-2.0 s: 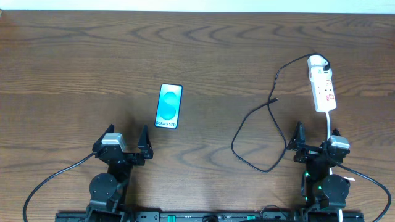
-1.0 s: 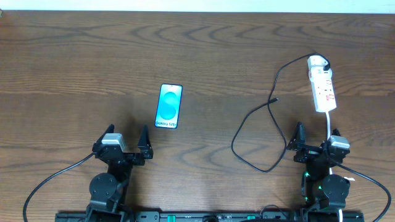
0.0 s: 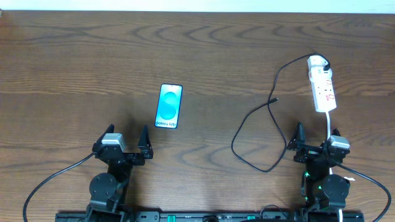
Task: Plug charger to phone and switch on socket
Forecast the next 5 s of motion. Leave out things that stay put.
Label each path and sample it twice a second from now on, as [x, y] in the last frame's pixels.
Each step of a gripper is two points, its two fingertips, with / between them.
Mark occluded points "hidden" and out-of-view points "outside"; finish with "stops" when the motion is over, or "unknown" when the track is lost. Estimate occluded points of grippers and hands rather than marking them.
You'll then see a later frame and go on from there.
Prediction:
left gripper: [112, 125]/[146, 125] [117, 125]/[149, 127] [118, 125]/[151, 128] [117, 114]/[151, 115] [114, 98]/[150, 99] [122, 91]/[159, 90] [131, 85]/[167, 84] [137, 84]/[173, 84] [146, 89]/[180, 89] [152, 92]/[184, 92] [153, 94]/[185, 96]

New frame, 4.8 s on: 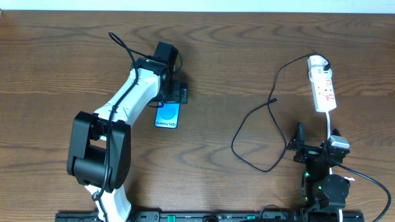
left gripper: [153, 93]/[185, 94] [154, 96]/[185, 99] [154, 98]/[184, 101] [154, 100]/[184, 103] [154, 101]/[184, 104] [154, 101]/[182, 104] [155, 102]/[180, 102] [150, 103]/[183, 101] [149, 104]/[185, 101] [152, 103]/[182, 101] [154, 103]/[179, 101]

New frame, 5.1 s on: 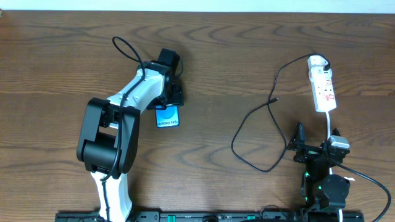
blue-screen smartphone: [166, 105] [175, 101] [200, 104] [212, 105] [215, 102] [215, 101] stops
left gripper: [154, 103]/[179, 101] [162, 97]/[186, 95] [189, 108]/[209, 96] [205, 113]/[221, 94] [209, 112]/[223, 88] stops
right gripper: [300, 122]/[336, 129] [300, 122]/[336, 129] [300, 122]/[336, 129] [300, 122]/[336, 129] [300, 122]/[336, 129] [300, 122]/[336, 129] [299, 122]/[333, 129] [292, 121]/[318, 128] [290, 121]/[310, 129] [286, 118]/[305, 125] [269, 100]/[276, 109]

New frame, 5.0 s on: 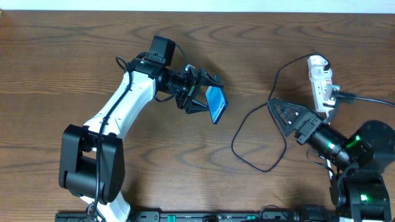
blue-screen smartphone: [216, 99] [213, 99] [209, 98] [210, 98] [210, 97] [211, 97] [212, 97] [213, 97] [214, 97] [220, 95] [282, 91]
left gripper: [210, 109]/[224, 86] [208, 108]/[222, 86] [205, 107]/[220, 86] [205, 107]/[220, 85] [206, 107]/[220, 84] [207, 107]/[221, 84] [208, 107]/[222, 84] [208, 107]/[222, 84] [207, 109]/[225, 81] [189, 99]/[202, 72] [155, 113]/[164, 86]
right gripper: [269, 100]/[276, 109] [239, 98]/[245, 111] [216, 98]/[219, 115] [212, 100]/[215, 115] [210, 101]/[213, 115] [211, 101]/[214, 115] [211, 102]/[213, 114] [210, 102]/[213, 112] [211, 102]/[213, 111] [215, 101]/[217, 109] [278, 99]/[279, 108]

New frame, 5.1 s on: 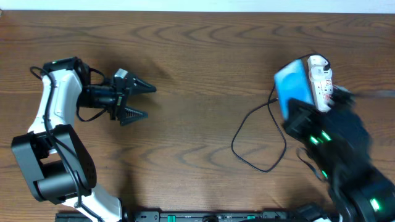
blue-screen smartphone: [294, 90] [256, 84] [230, 83] [225, 83] [226, 84] [223, 88] [223, 90] [229, 86] [231, 84] [229, 83] [222, 83]
left gripper: [148, 115]/[157, 89] [171, 106]/[173, 86] [182, 96]/[183, 84] [174, 78]/[186, 63] [190, 87]/[201, 69] [205, 91]/[215, 73] [213, 92]/[222, 75] [220, 89]/[229, 77] [226, 90]/[235, 80] [227, 88]/[233, 83] [219, 88]/[225, 82]
right gripper: [290, 99]/[291, 107] [254, 93]/[256, 99] [230, 90]/[232, 96] [225, 89]/[228, 96] [226, 89]/[228, 95] [223, 92]/[225, 98] [222, 93]/[225, 99] [228, 89]/[230, 95] [228, 87]/[231, 94] [230, 86]/[229, 97] [227, 86]/[223, 102]

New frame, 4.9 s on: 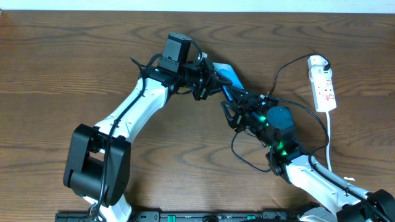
blue-screen smartphone: [229, 83] [192, 83] [184, 83] [183, 84] [183, 87] [183, 88] [183, 88] [188, 84] [195, 76] [202, 68] [210, 59]
black charging cable: [272, 113] [272, 113] [272, 113] [272, 113] [272, 113] [271, 113] [270, 112] [269, 114] [267, 117] stops
left gripper: [226, 88]/[233, 82] [189, 88]/[195, 83] [182, 88]/[187, 84] [181, 89]/[187, 85] [180, 92]/[186, 88] [180, 93]/[186, 88] [180, 93]/[186, 89] [185, 89]/[190, 85] [192, 81]/[197, 78] [199, 73]/[203, 70] [207, 64]/[211, 61]
right gripper: [228, 86]/[222, 103] [225, 87]/[226, 97] [237, 94]/[240, 105] [254, 96]/[262, 116] [253, 101]/[266, 124] [255, 100]/[266, 118] [256, 100]/[265, 114] [248, 106]/[256, 117] [235, 115]/[241, 123] [222, 125]/[226, 129] [217, 124]/[220, 126]

